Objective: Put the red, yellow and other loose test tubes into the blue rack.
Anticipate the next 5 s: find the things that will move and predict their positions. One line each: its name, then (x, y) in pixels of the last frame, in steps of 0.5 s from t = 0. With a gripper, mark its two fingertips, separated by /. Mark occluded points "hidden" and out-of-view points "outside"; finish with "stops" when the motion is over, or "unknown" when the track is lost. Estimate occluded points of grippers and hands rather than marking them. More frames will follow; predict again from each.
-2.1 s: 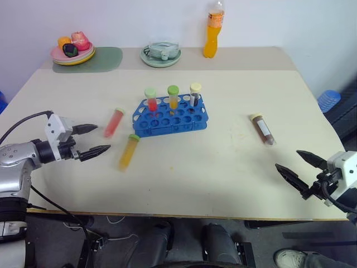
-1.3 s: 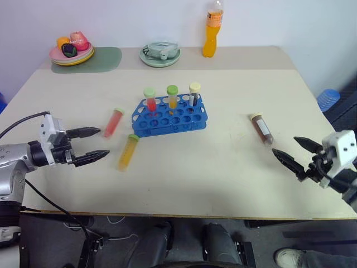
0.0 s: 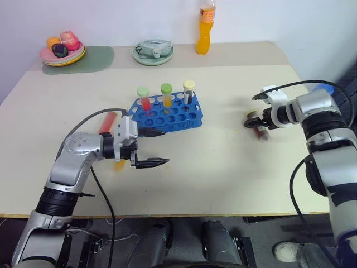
brown test tube with cream cap: (258, 126) (254, 125) (230, 120) (198, 110) (189, 99) (180, 99) (179, 103) (182, 109) (188, 109) stops
yellow test tube with green cap: (123, 153) (123, 153) (123, 153) (123, 153) (118, 155) (116, 156) (114, 157) (115, 156) (120, 154) stops
red test tube with pale green cap: (108, 124) (107, 124) (108, 124) (109, 123) hidden (99, 128) (96, 129) (97, 128) (104, 125) stops
blue test tube rack: (165, 114) (164, 114) (164, 114) (163, 115) (157, 116) (155, 116) (153, 116) (154, 116) (160, 116) stops
left gripper: (166, 133)/(170, 160) (163, 139)/(168, 166) (153, 131)/(163, 154) (137, 113)/(154, 132) (132, 107)/(150, 125) (124, 112)/(142, 130) (120, 113)/(140, 130) (116, 111)/(134, 125) (108, 105)/(109, 114) (121, 127)/(117, 131) (128, 143)/(124, 145)
right gripper: (248, 124)/(244, 125) (249, 122)/(244, 125) (229, 116)/(223, 122) (202, 103)/(192, 110) (193, 92)/(182, 96) (184, 93)/(173, 98) (185, 95)/(172, 101) (196, 95)/(177, 110) (215, 106)/(201, 127) (218, 114)/(207, 137) (221, 118)/(210, 140)

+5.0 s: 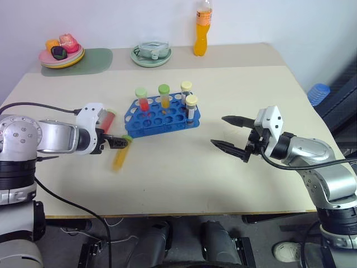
brown test tube with cream cap: (191, 109) (191, 109) (193, 110) (196, 109) (196, 110) (196, 110) (200, 111) stops
yellow test tube with green cap: (122, 154) (119, 153) (117, 156) (132, 130) (149, 111) (166, 108) (171, 102) (177, 101) (180, 108) (180, 107) (183, 108)
red test tube with pale green cap: (106, 125) (107, 125) (108, 124) (112, 123) hidden (112, 123) stops
blue test tube rack: (162, 116) (163, 116) (164, 116) (167, 116) (168, 116) (168, 116) (171, 116) stops
left gripper: (128, 143)/(124, 145) (128, 146)/(123, 143) (124, 149)/(120, 147) (132, 121)/(140, 128) (146, 101)/(157, 107) (162, 99)/(173, 104) (166, 94)/(178, 97) (172, 93)/(185, 97) (176, 100)/(187, 105) (177, 99)/(188, 103) (181, 100)/(191, 105)
right gripper: (221, 118)/(210, 140) (221, 119)/(210, 142) (221, 121)/(210, 143) (225, 127)/(214, 148) (235, 127)/(223, 147) (246, 125)/(230, 145) stops

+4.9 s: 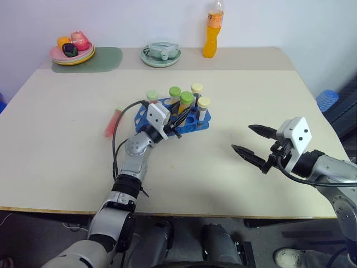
yellow test tube with green cap: (184, 109) (181, 107) (182, 111) (182, 113) (181, 115) (180, 117) (177, 116) stops
red test tube with pale green cap: (114, 122) (114, 122) (114, 123) (115, 123) (115, 123) (115, 123) (111, 124) (109, 124) (107, 123) (100, 113) (92, 103)
left gripper: (181, 100)/(191, 106) (178, 98)/(190, 102) (181, 104)/(191, 109) (153, 91)/(150, 95) (125, 78)/(110, 81) (106, 80)/(96, 90) (115, 99)/(106, 102) (119, 115)/(112, 113) (113, 118)/(109, 115) (102, 109)/(103, 108) (91, 101)/(97, 102)
right gripper: (248, 126)/(231, 145) (247, 127)/(230, 146) (246, 130)/(230, 149) (241, 128)/(225, 147) (236, 126)/(221, 145) (230, 124)/(216, 143) (227, 126)/(214, 145) (226, 126)/(212, 145) (225, 127)/(211, 146) (222, 128)/(209, 146) (219, 128)/(208, 147)

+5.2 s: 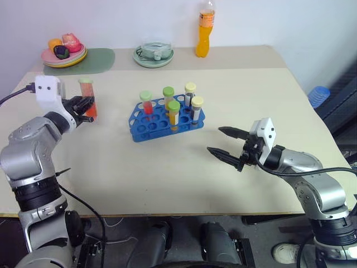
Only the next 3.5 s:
red test tube with pale green cap: (89, 99) (108, 91) (133, 94) (149, 107) (153, 114) (154, 117) (151, 119) (151, 119)
left gripper: (86, 97)/(94, 99) (103, 89)/(114, 92) (128, 90)/(139, 95) (144, 104)/(154, 109) (148, 112)/(158, 116) (149, 114)/(161, 119) (137, 115)/(158, 128) (109, 128)/(129, 138)
right gripper: (218, 128)/(207, 147) (226, 128)/(213, 147) (233, 129)/(219, 147) (239, 133)/(224, 150) (243, 135)/(227, 153) (244, 135)/(228, 153) (241, 135)/(226, 152) (252, 139)/(235, 154)

